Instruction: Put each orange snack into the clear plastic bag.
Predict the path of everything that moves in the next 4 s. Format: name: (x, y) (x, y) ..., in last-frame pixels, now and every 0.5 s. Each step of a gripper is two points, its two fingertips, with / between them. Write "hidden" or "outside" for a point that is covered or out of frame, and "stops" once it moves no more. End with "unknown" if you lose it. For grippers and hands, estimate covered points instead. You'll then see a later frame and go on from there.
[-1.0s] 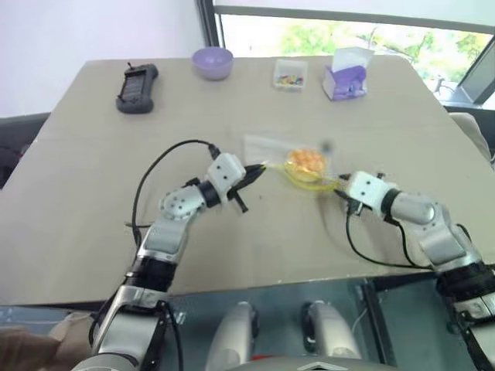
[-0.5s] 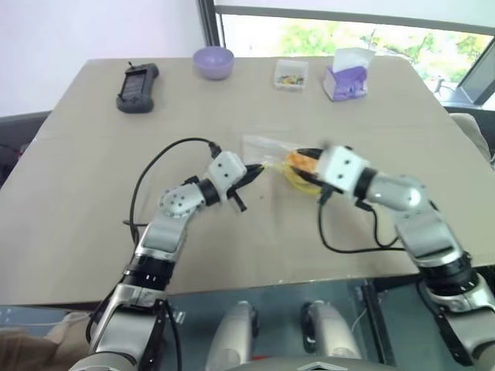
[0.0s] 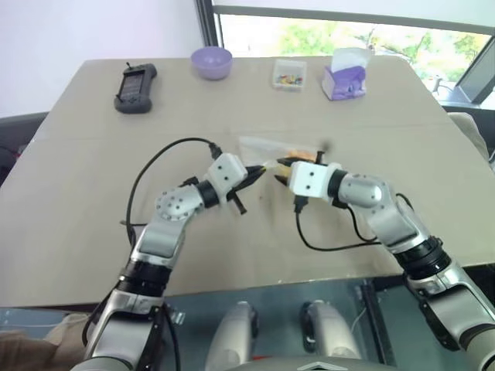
clear plastic bag with yellow zip: (285, 161) (285, 159) (285, 158) (281, 158) (278, 159) (276, 160) (284, 147) (288, 149) (288, 178)
round orange snack: (301, 165) (302, 164) (301, 164) (299, 164) (298, 164) (295, 161) (300, 148) (304, 148) (303, 170)
left gripper: (264, 166)/(266, 169) (265, 166)/(267, 169) (265, 166)/(267, 169) (263, 167)/(265, 171) (257, 169)/(259, 172) (252, 165)/(254, 169) (250, 138)/(253, 141) (253, 146)/(258, 157) (251, 192)/(260, 215)
right gripper: (276, 160)/(274, 175) (269, 158)/(268, 173) (268, 164)/(268, 169) (271, 166)/(271, 171) (293, 169)/(292, 174) (319, 167)/(318, 171) (335, 138)/(334, 143) (340, 147)/(336, 158) (340, 189)/(330, 209)

